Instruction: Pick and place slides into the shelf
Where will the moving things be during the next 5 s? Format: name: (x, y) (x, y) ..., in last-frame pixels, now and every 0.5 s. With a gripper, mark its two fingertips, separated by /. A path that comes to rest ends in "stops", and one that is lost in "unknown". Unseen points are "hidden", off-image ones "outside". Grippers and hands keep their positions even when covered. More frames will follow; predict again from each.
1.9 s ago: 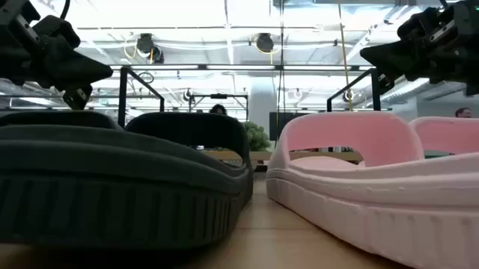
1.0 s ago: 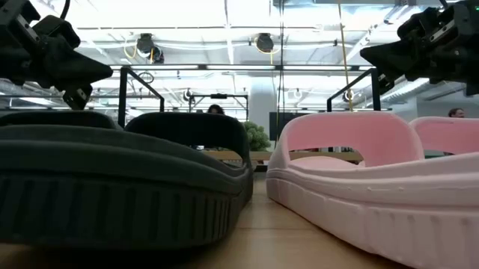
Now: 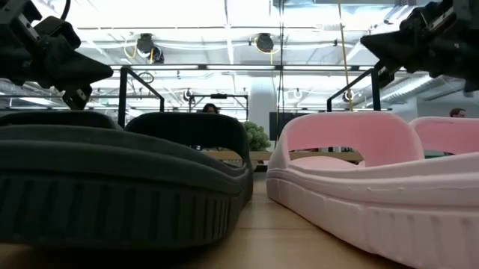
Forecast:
robot's left gripper: (114, 76)/(113, 73) (108, 63)/(106, 60) outside outside outside outside outside outside outside outside outside
robot's right gripper: (361, 42)/(361, 42) (363, 27)/(363, 27) outside outside outside outside outside outside outside outside outside

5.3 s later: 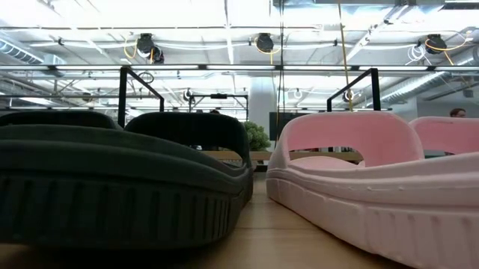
black slide sandal: (54, 158) (58, 158) (67, 158) (74, 133) (81, 98) (90, 42) hidden hidden hidden hidden hidden
black slide sandal: (123, 181) (125, 181) (129, 182) (147, 175) (159, 174) (150, 188) stops
pink slide sandal: (376, 187) (376, 187) (376, 187) (391, 182) (402, 178) stops
pink slide sandal: (448, 158) (448, 158) (448, 158) (462, 154) (473, 151) stops
robot's left gripper: outside (23, 162)/(28, 145) (63, 159)/(69, 152) (82, 147)/(82, 147) (82, 115)/(82, 115) (97, 26)/(97, 26) outside outside outside outside outside

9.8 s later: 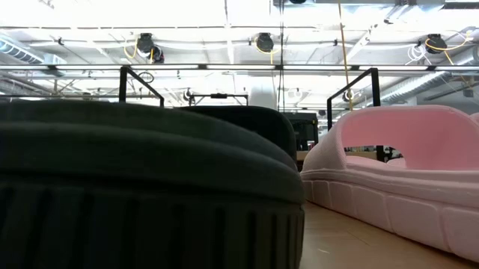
black slide sandal: hidden hidden hidden hidden (251, 3) (242, 9) (243, 19) (254, 41) (265, 62) (275, 64) (283, 53)
robot's left gripper: outside outside outside outside outside outside outside (207, 34)/(210, 32) (220, 27)/(222, 26) (212, 61)/(215, 60) (221, 69)/(234, 62)
robot's right gripper: outside outside outside outside outside outside (288, 15)/(288, 15) (302, 26)/(302, 26) (300, 28)/(300, 28) (303, 22)/(303, 22) (316, 12)/(316, 12)

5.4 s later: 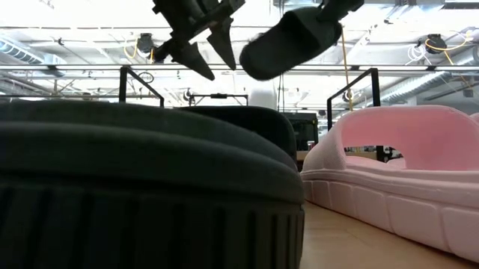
black slide sandal: (290, 43) (283, 22) (279, 4) (279, 3) (280, 5) (281, 4) (278, 4) (274, 3) (272, 3) (268, 3) (252, 2)
robot's left gripper: (216, 79)/(236, 69) (216, 12)/outside outside outside (223, 0)/outside (223, 2)/outside outside (229, 3)/outside outside outside outside
robot's right gripper: (317, 17)/(317, 17) outside outside outside outside outside outside outside outside outside outside

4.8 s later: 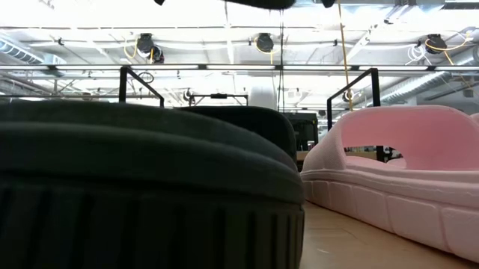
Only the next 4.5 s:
black slide sandal: (260, 2) (240, 3) (220, 3) (209, 25) (201, 53) (192, 77) (180, 85) (171, 96) (163, 107) (166, 118)
robot's left gripper: outside outside outside (215, 52)/(218, 44) (223, 75)/(225, 68) (214, 88)/(215, 81) (199, 96)/(199, 90) (187, 108)/(187, 101) (177, 118)/(177, 112) (185, 131)/(185, 125)

